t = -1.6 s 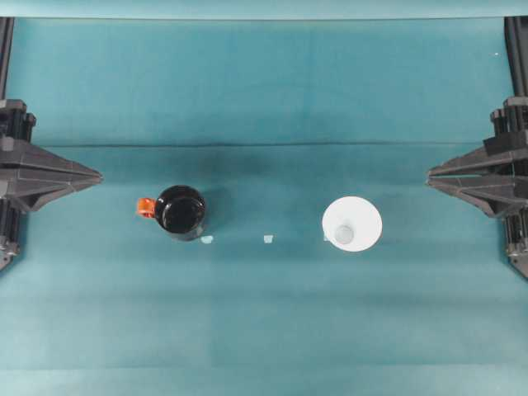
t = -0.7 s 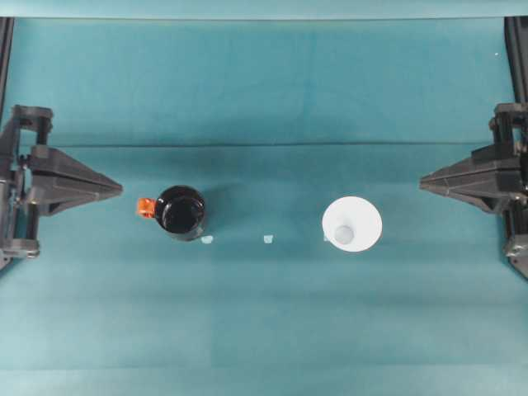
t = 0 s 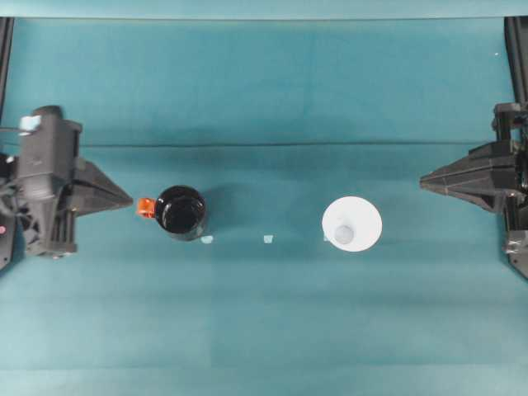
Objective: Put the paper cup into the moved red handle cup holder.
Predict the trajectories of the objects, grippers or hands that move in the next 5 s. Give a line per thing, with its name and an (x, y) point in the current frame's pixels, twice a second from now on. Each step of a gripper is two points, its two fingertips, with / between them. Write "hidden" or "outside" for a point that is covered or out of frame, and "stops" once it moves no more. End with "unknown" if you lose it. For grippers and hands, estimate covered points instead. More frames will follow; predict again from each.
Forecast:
black cup holder with red handle: (177, 212) (177, 212) (177, 212) (177, 212) (177, 212) (178, 212) (178, 210) (178, 204) (183, 181) (244, 196) (271, 220)
robot's left gripper: (136, 202)/(136, 204) (144, 189)/(144, 220) (146, 180)/(147, 233) (152, 188)/(153, 238) (161, 188)/(160, 236) (163, 189)/(162, 236) (162, 205)/(162, 219) (167, 201)/(166, 215) (151, 174)/(151, 191) (224, 189)/(223, 206) (253, 210)/(251, 226)

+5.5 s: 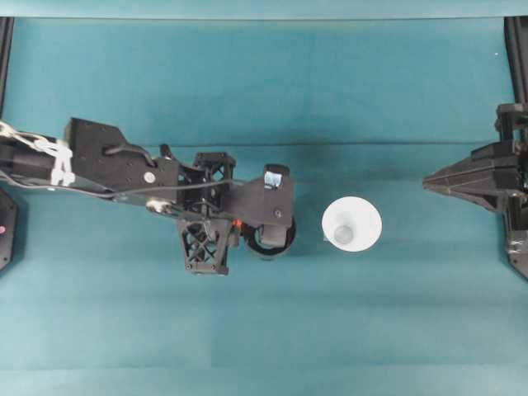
robot's left gripper: (247, 225)/(245, 240) (243, 223)/(242, 238) (243, 224)/(242, 239) (244, 225)/(243, 240) (245, 214)/(242, 252) (248, 202)/(244, 251) (190, 191)/(183, 245) (174, 189)/(166, 244) (170, 189)/(162, 244) stops
robot's right gripper: (427, 182)/(427, 182) (427, 182)/(427, 182) (427, 182)/(427, 182) (427, 182)/(427, 182) (427, 182)/(427, 182) (427, 182)/(427, 182) (430, 186)/(430, 186) (434, 187)/(437, 169) (410, 202)/(433, 152) (364, 204)/(396, 161) (349, 226)/(380, 184)

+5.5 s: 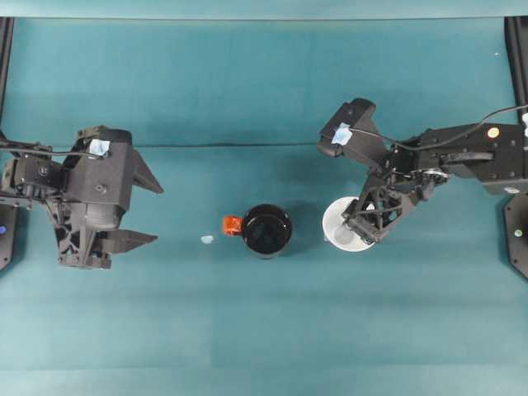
white paper cup: (351, 224) (353, 217) (354, 208) (341, 185) (285, 205) (271, 222) (269, 224) (267, 224) (265, 229) stops
robot's right gripper: (355, 223)/(380, 191) (364, 214)/(364, 214) (364, 201)/(364, 201) (349, 173)/(349, 173) (294, 187)/(294, 187) (279, 203)/(279, 203) (278, 205)/(278, 205) (275, 206)/(277, 203) (267, 220)/(284, 189) (267, 219)/(285, 186) (278, 211)/(292, 173)

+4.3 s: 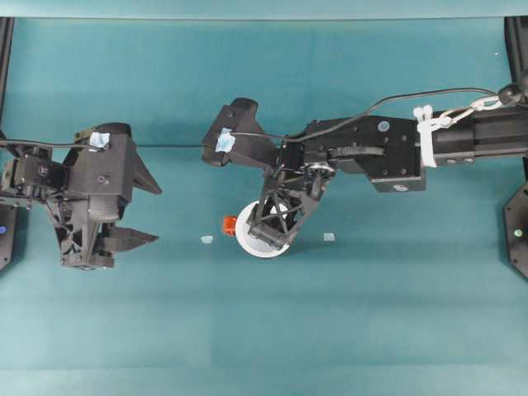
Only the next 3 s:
robot's right gripper: (267, 220)/(284, 188) (268, 207)/(286, 171) (290, 216)/(301, 175) (292, 213)/(304, 172) stops

